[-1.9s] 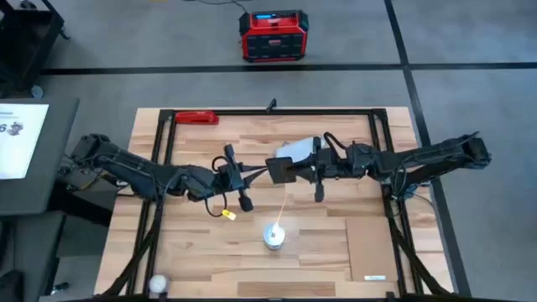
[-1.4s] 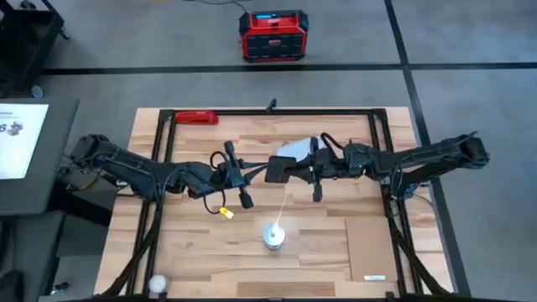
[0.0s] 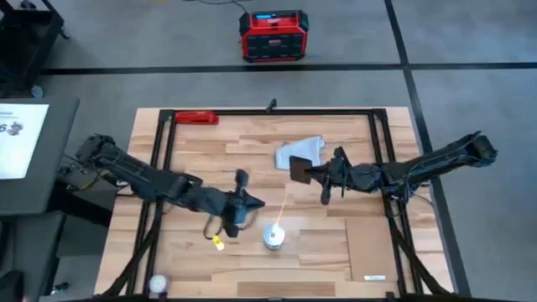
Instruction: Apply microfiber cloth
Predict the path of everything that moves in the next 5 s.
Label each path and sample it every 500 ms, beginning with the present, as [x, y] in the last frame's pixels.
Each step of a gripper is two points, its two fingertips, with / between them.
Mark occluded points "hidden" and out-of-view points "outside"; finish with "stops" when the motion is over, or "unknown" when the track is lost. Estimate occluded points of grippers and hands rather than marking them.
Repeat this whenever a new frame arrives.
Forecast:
left gripper: [265, 205]/[265, 203] [266, 216]/[270, 210] [266, 227]/[274, 216] [266, 235]/[278, 221] [267, 236]/[280, 221] [268, 237]/[281, 223] [269, 237]/[281, 223] [270, 236]/[280, 224] stops

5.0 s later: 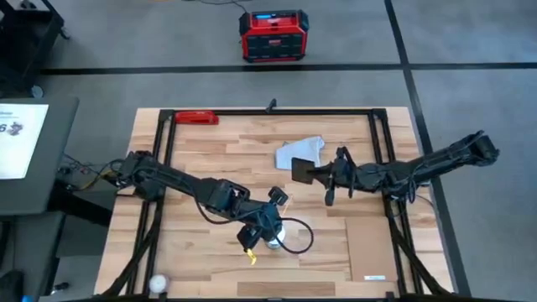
black smartphone: [303, 171] [308, 171] [309, 172] [310, 170] [313, 167] [322, 161] [327, 159] [328, 157] stops
left gripper: [273, 234]/[280, 225] [273, 234]/[280, 225] [272, 235]/[283, 223] [275, 217]/[283, 202] [278, 193]/[283, 176] [284, 175]/[286, 158] [286, 167]/[288, 149] [288, 165]/[289, 149] [289, 162]/[289, 150] [289, 155]/[289, 150] [290, 152]/[290, 149]
right gripper: [306, 171]/[306, 174] [311, 171]/[310, 174] [312, 172]/[311, 175] [314, 170]/[313, 174] [316, 168]/[315, 172] [326, 161]/[325, 164] [330, 159]/[330, 162] stops

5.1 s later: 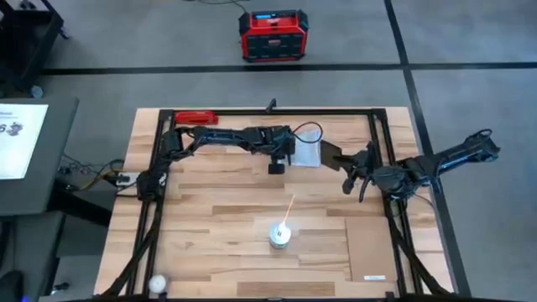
black smartphone: [331, 155] [335, 153] [322, 152] [314, 150] [314, 146] [315, 146] [316, 145] [316, 146] [315, 153] [314, 155] [316, 141]
light blue microfiber cloth: [303, 149] [299, 156] [308, 159] [314, 165] [311, 160] [313, 167] [315, 171] [311, 161] [304, 151] [301, 151] [299, 151]
left gripper: [290, 152]/[290, 148] [293, 147]/[293, 143] [305, 150]/[305, 146] [311, 155]/[310, 152] [309, 147]/[308, 143] [313, 155]/[312, 151] [316, 160]/[315, 157] [310, 147]/[309, 144] [302, 136]/[301, 132] [301, 141]/[300, 137] [298, 154]/[296, 151]
right gripper: [334, 156]/[333, 159] [337, 154]/[336, 157] [324, 154]/[323, 157] [317, 151]/[315, 154] [318, 148]/[316, 152] [318, 148]/[316, 151] [319, 148]/[317, 151] [319, 149]/[318, 153] [318, 155]/[316, 159] [316, 157]/[315, 160] [320, 143]/[318, 147]

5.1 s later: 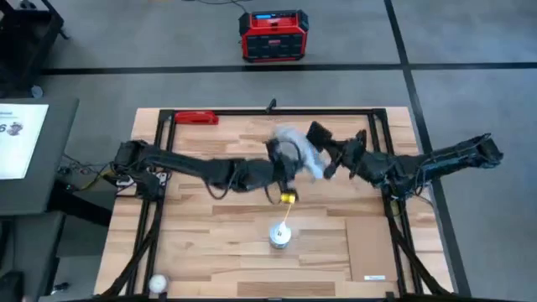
black smartphone: [317, 138] [315, 145] [315, 148] [315, 146] [314, 149] [314, 153] [318, 170] [317, 185] [318, 189] [319, 185] [320, 183]
light blue microfiber cloth: [299, 151] [303, 155] [310, 159] [311, 156] [283, 163] [258, 170] [252, 175] stops
left gripper: [297, 158]/[295, 154] [301, 148]/[300, 144] [307, 148]/[305, 145] [307, 143]/[305, 140] [279, 153]/[277, 150] [254, 164]/[252, 161] [245, 174]/[244, 171] [243, 177]/[243, 174] [243, 180]/[242, 176] [238, 182]/[237, 178] [239, 185]/[237, 178]
right gripper: [321, 140]/[319, 143] [318, 148]/[316, 151] [318, 150]/[316, 154] [319, 148]/[317, 152] [317, 150]/[316, 154] [317, 154]/[316, 157] [322, 169]/[321, 173] [322, 185]/[322, 188] [321, 187]/[321, 190] [322, 184]/[322, 187] [323, 177]/[322, 182]

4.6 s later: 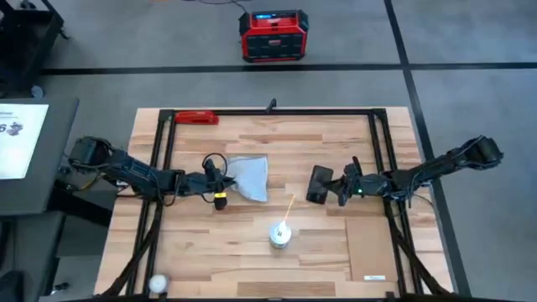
left gripper: [237, 183]/[236, 178] [239, 186]/[237, 178] [241, 189]/[239, 178] [236, 187]/[235, 179] [223, 182]/[223, 180] [218, 183]/[218, 181] [214, 184]/[214, 182] [213, 185]/[213, 184] stops
right gripper: [322, 183]/[322, 186] [324, 176]/[322, 182] [325, 169]/[323, 177] [328, 163]/[325, 170] [332, 158]/[331, 160] [340, 156]/[340, 158] [341, 159]/[340, 161] [336, 167]/[336, 168] [331, 174]/[331, 175] stops

